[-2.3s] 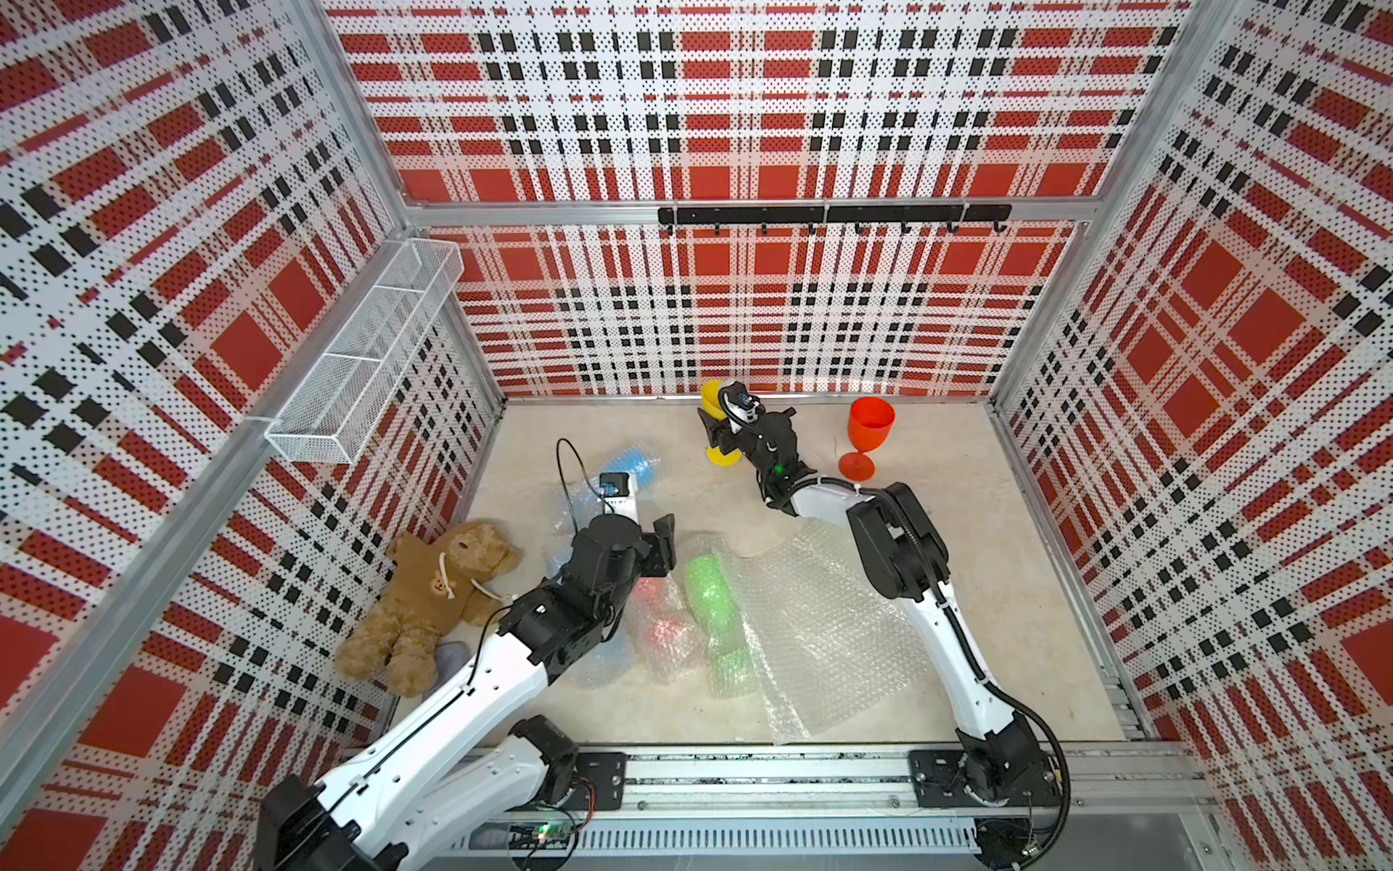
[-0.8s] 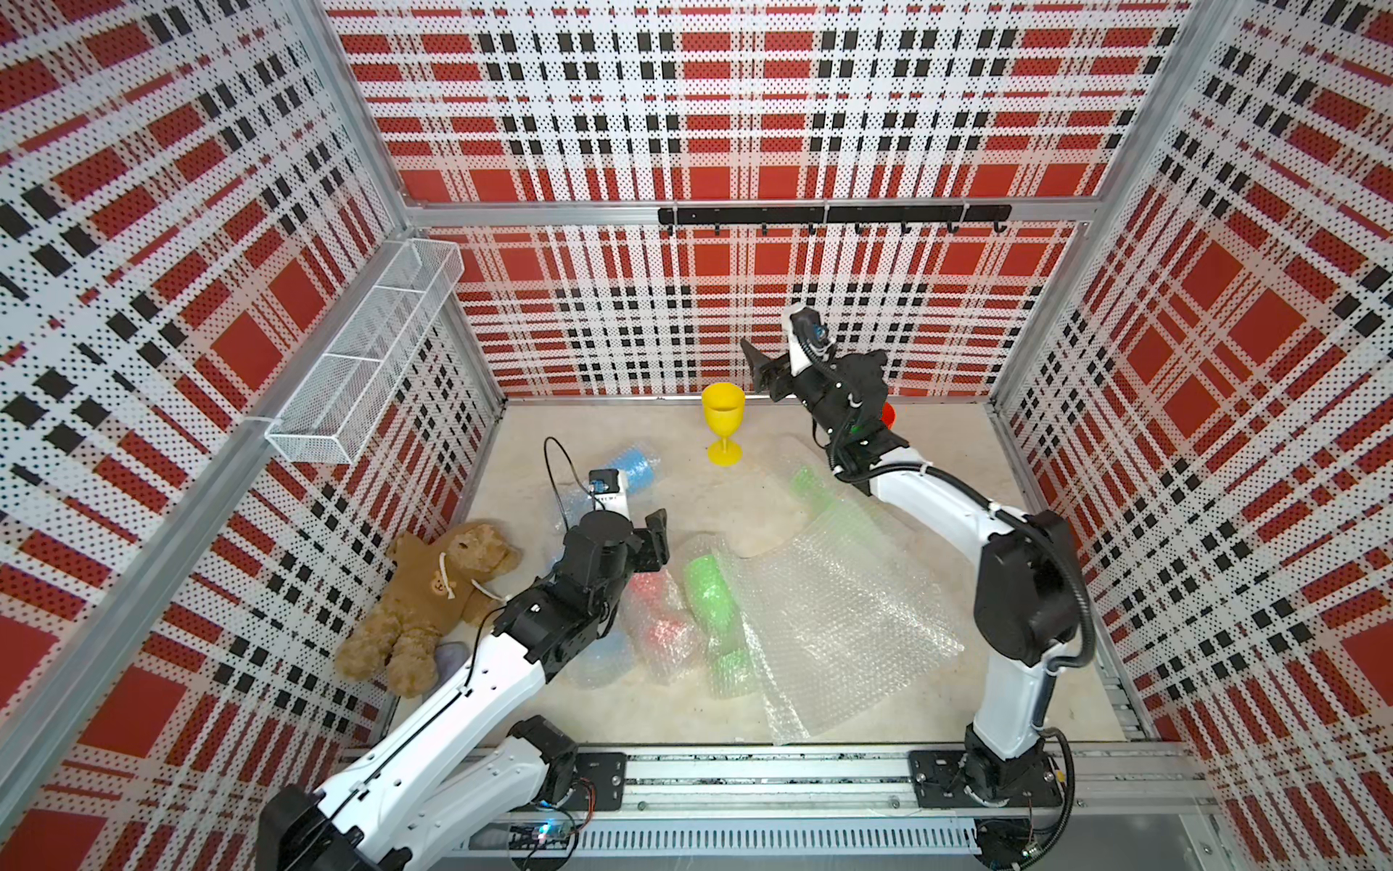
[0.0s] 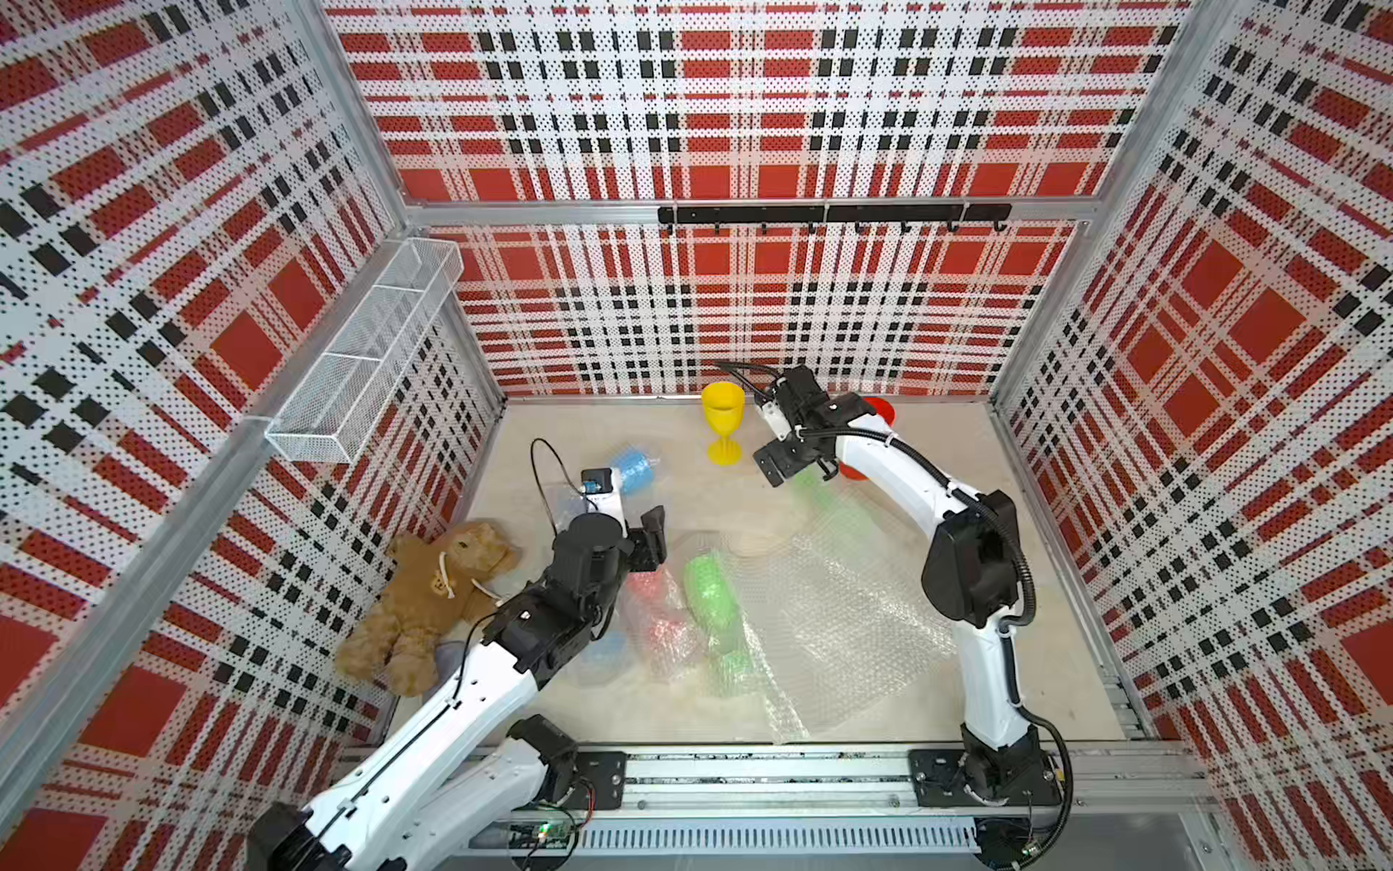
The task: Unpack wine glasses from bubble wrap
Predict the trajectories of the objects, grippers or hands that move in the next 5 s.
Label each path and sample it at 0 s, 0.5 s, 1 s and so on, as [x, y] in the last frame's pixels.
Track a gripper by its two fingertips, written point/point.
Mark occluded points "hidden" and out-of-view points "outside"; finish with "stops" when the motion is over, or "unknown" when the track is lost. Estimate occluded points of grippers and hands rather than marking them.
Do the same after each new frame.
green wine glass: [831, 507] [843, 507] [855, 507] [842, 479] [816, 395] [834, 427] [849, 533] [836, 571] [816, 537] [811, 584] [844, 646]
clear bubble wrap sheet: [836, 512] [845, 510] [856, 508] [842, 479] [816, 389] [834, 420] [849, 531] [836, 571] [816, 537] [811, 586] [843, 654]
robot's right gripper: [767, 469]/[809, 442] [791, 495]/[831, 469] [803, 493]/[835, 473] [801, 463]/[830, 446] [799, 373]/[833, 358] [824, 398]/[855, 390] [835, 534]/[863, 530] [814, 567]/[841, 565] [817, 503]/[841, 481] [822, 604]/[811, 576] [878, 680]/[836, 630]

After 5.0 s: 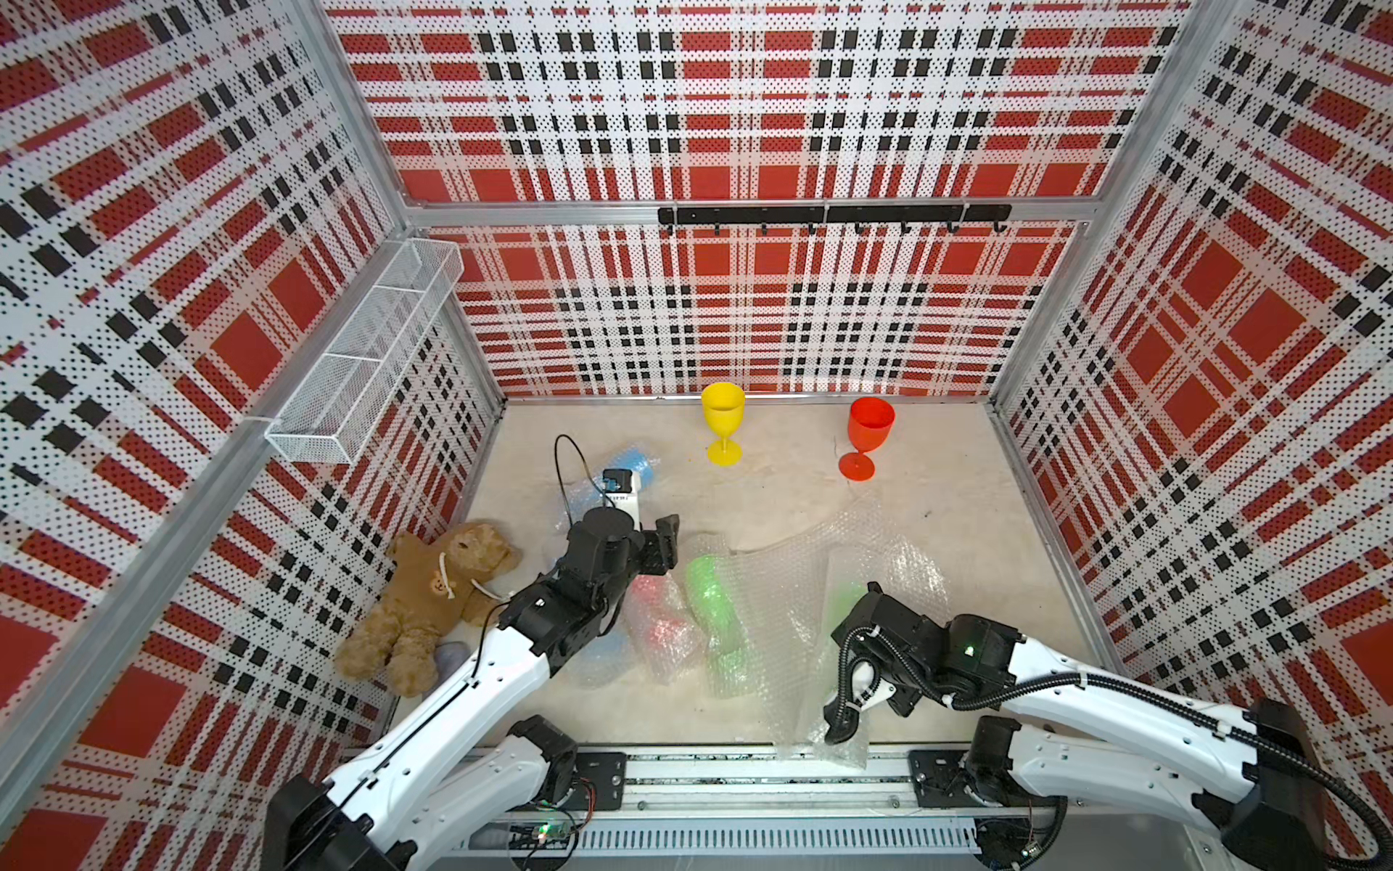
green wine glass: [844, 645] [831, 660] [862, 673] [872, 676] [875, 671] [818, 589] [816, 620] [808, 614] [811, 614] stops
clear bubble wrap sheet: [844, 653] [827, 664] [862, 677] [872, 679] [875, 673] [818, 594] [816, 620] [808, 616] [812, 616] stops
robot's left gripper: [637, 518]/[677, 519] [637, 518]/[677, 519] [640, 517]/[679, 518] [640, 516]/[681, 518] [639, 516]/[679, 518] [640, 517]/[680, 519] [639, 519]/[679, 519] [651, 508]/[690, 506] [661, 512]/[697, 506] [676, 522]/[712, 518] [680, 525]/[716, 521]
robot's right gripper: [879, 681]/[837, 632] [789, 564]/[826, 499] [825, 597]/[886, 616] [841, 632]/[901, 655] [859, 625]/[905, 638] [796, 579]/[840, 576] [784, 597]/[833, 585] [778, 593]/[813, 569] [785, 615]/[809, 601] [815, 589]/[838, 577] [794, 619]/[829, 595]

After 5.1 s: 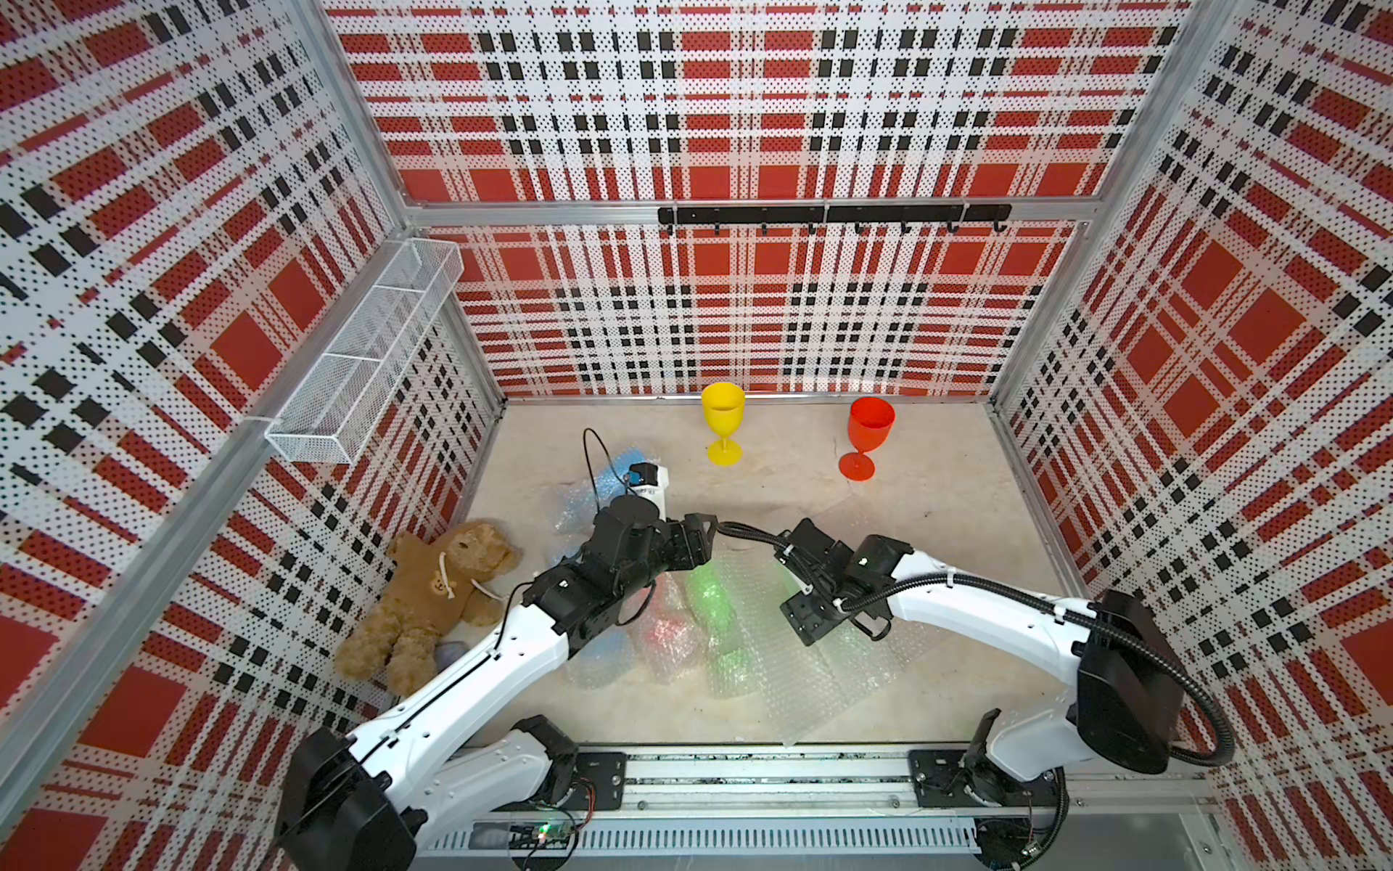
green wine glass: [821, 612] [819, 610] [810, 595] [805, 590] [810, 597] [814, 591] [819, 588] [820, 585] [813, 581] [808, 579] [803, 588]
robot's left gripper: [680, 525]/[716, 521] [680, 525]/[717, 521] [702, 536]/[739, 534] [756, 565]/[791, 564] [790, 583]/[818, 584] [795, 600]/[820, 601] [817, 592]/[819, 592] [820, 588]/[822, 588] [809, 582]/[811, 582] [797, 594]/[800, 593] [767, 587]/[793, 587]
robot's right gripper: [795, 623]/[831, 596] [819, 605]/[828, 599] [827, 593]/[829, 593] [825, 582]/[826, 581] [826, 579]/[828, 579] [820, 577]/[822, 577] [827, 583]/[846, 579] [825, 573]/[847, 568] [863, 550]/[865, 549] [875, 543]/[877, 543] [878, 543]/[880, 543]

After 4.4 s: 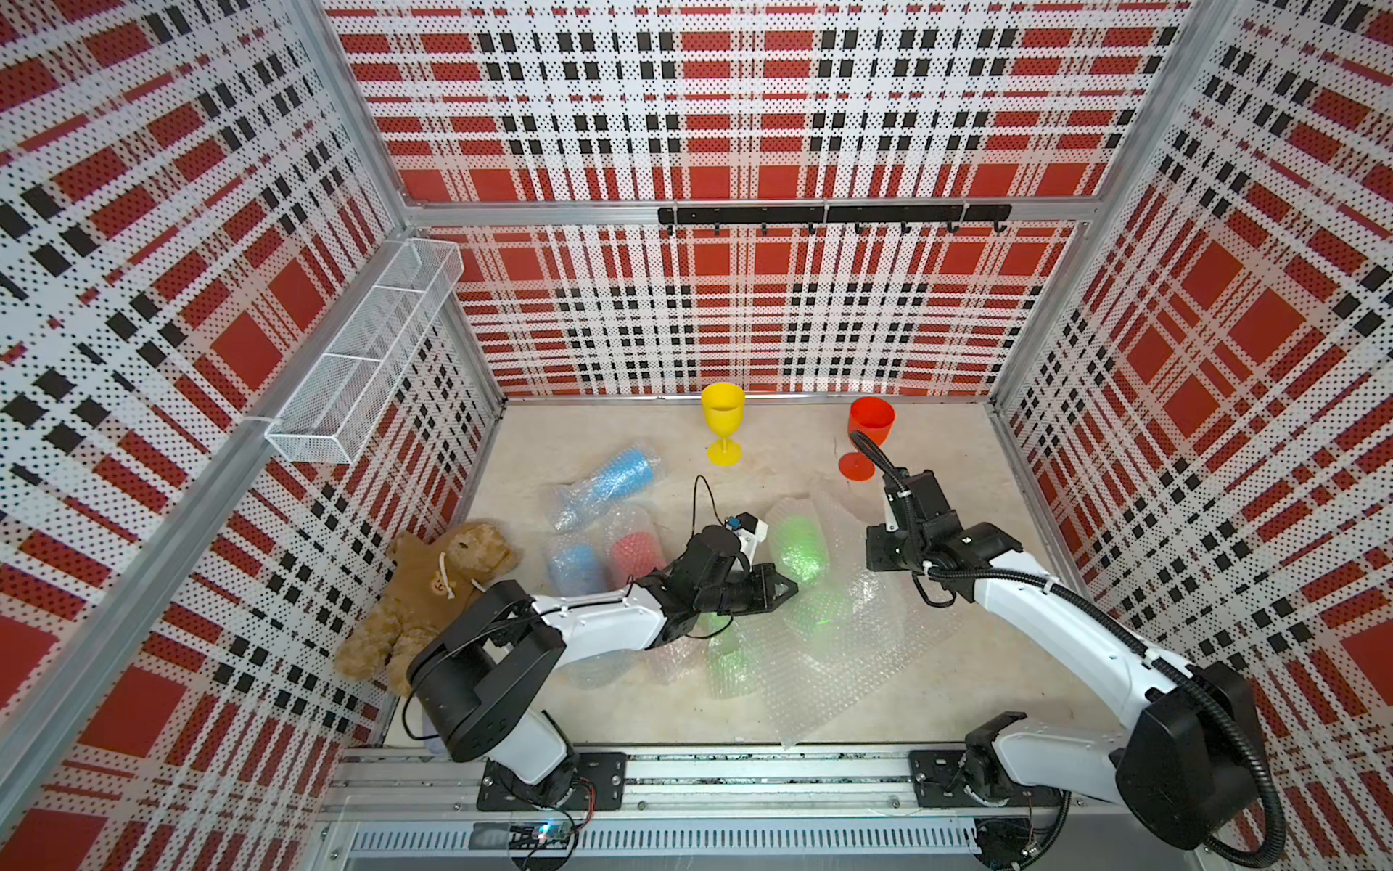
clear bubble wrap sheet: [827, 588] [833, 599] [837, 606] [833, 609] stops
robot's left gripper: [796, 590]/[797, 590] [772, 594]/[797, 593] [754, 546]/[783, 548] [766, 582]/[792, 584] [748, 591]/[774, 592] [745, 573]/[772, 575] [733, 540]/[768, 542] [661, 510]/[702, 511] stops
robot's right gripper: [876, 543]/[878, 543] [876, 545]/[878, 544] [872, 535]/[874, 535] [881, 537]/[883, 537] [894, 563]/[905, 564] [906, 581]/[916, 583] [876, 510]/[928, 514] [782, 540]/[833, 529] [768, 579]/[815, 565] [759, 571]/[805, 559] [760, 560]/[795, 551]

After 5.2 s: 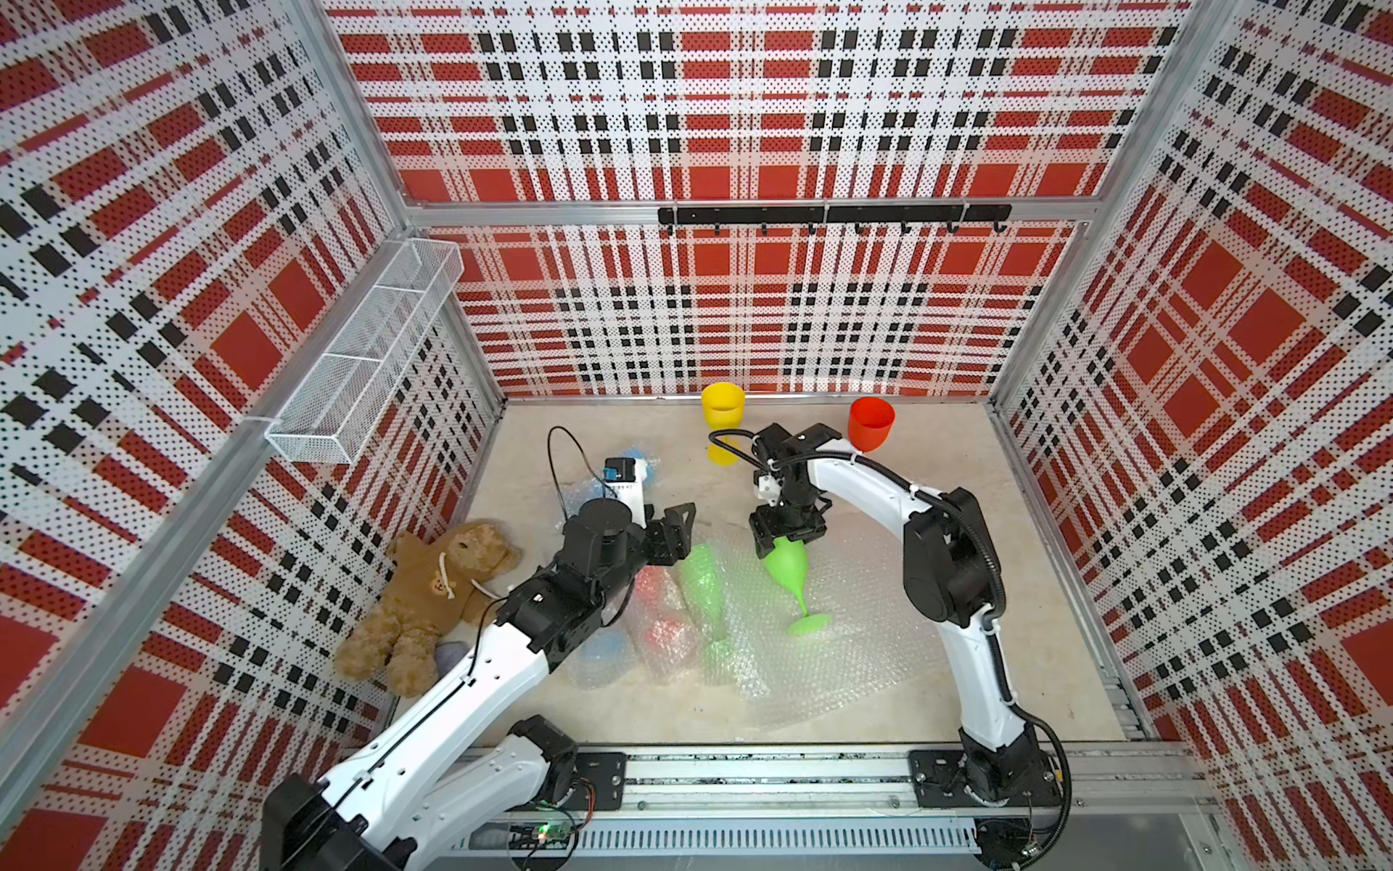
green wine glass: [792, 575] [789, 516] [785, 462] [780, 437] [775, 432] stops
robot's left gripper: [653, 507]/[693, 507] [645, 505]/[684, 503] [633, 501]/[672, 497] [630, 499]/[669, 494] [628, 499]/[667, 494] [627, 500]/[666, 494] [627, 501]/[666, 494] [653, 535]/[701, 524] [670, 565]/[707, 547] [674, 581]/[714, 563] [687, 571]/[731, 554]
robot's right gripper: [759, 555]/[794, 546] [772, 445]/[809, 435] [769, 442]/[801, 428] [768, 414]/[798, 403] [754, 406]/[783, 395] [746, 414]/[789, 398] [764, 389]/[812, 370] [786, 439]/[846, 416] [836, 470]/[888, 471] [836, 489]/[886, 491] [827, 501]/[876, 502]

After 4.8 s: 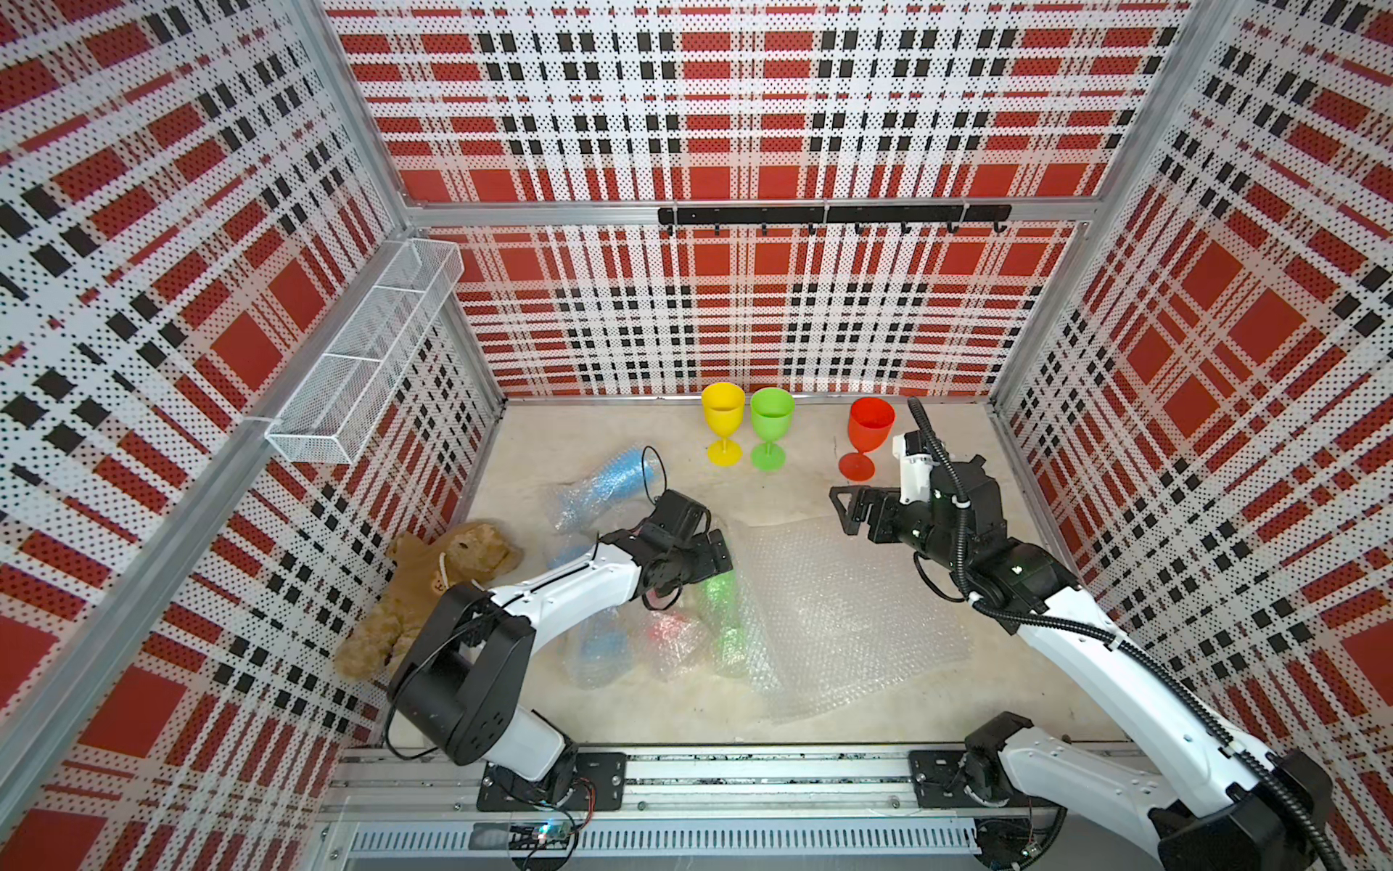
bubble-wrapped green wine glass: [720, 603] [720, 599] [683, 590] [662, 555] [752, 555] [781, 561] [782, 558] [786, 562] [788, 566] [799, 579] [811, 592]
bubble-wrapped red wine glass: [659, 614] [653, 610] [631, 610] [633, 597] [639, 609] [638, 605] [638, 605] [638, 605] [633, 597] stops
robot's left gripper: [682, 575]/[727, 556] [692, 570]/[734, 555] [656, 559]/[692, 545] [631, 501]/[668, 487] [746, 519]/[767, 519] [776, 515]/[783, 519] [773, 512]/[778, 515] [779, 517]/[784, 520] [778, 537]/[789, 536] [748, 570]/[774, 557] [770, 580]/[810, 580]
robot's right gripper: [832, 492]/[882, 493] [824, 506]/[872, 508] [814, 517]/[859, 521] [796, 576]/[837, 572] [825, 542]/[853, 542] [822, 573]/[830, 570] [828, 574]/[834, 566] [808, 578]/[813, 572] [815, 579]/[816, 578] [838, 604]/[839, 604] [833, 606]/[843, 605]

